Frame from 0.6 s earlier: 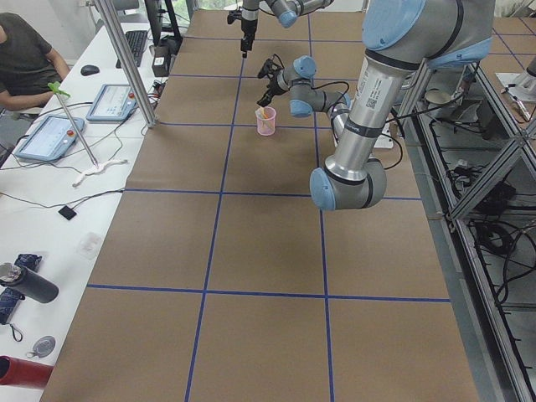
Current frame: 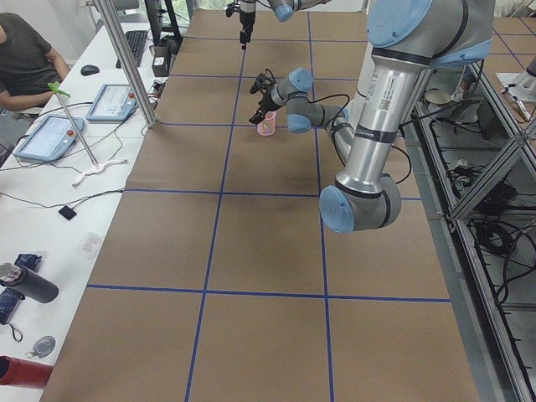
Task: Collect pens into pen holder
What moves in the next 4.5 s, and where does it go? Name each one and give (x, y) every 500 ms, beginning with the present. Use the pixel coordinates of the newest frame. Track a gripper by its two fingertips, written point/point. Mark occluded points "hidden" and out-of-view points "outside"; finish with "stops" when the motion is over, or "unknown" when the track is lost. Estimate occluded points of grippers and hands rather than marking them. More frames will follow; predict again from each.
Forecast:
robot's left gripper: (246, 137)/(254, 121) (229, 191)/(240, 174) (220, 253)/(230, 230) (216, 270)/(225, 244) (216, 263)/(224, 236) (223, 270)/(232, 242) (239, 282)/(246, 253) (238, 284)/(245, 255) (244, 294)/(250, 265) (242, 288)/(249, 259)
robot's right gripper: (245, 45)/(248, 38) (248, 25)/(251, 17) (253, 17)/(255, 11) (254, 15)/(255, 9) (254, 18)/(255, 12) (255, 19)/(255, 13) (255, 18)/(256, 12) (253, 16)/(253, 10) (256, 16)/(256, 9) (264, 17)/(263, 9)

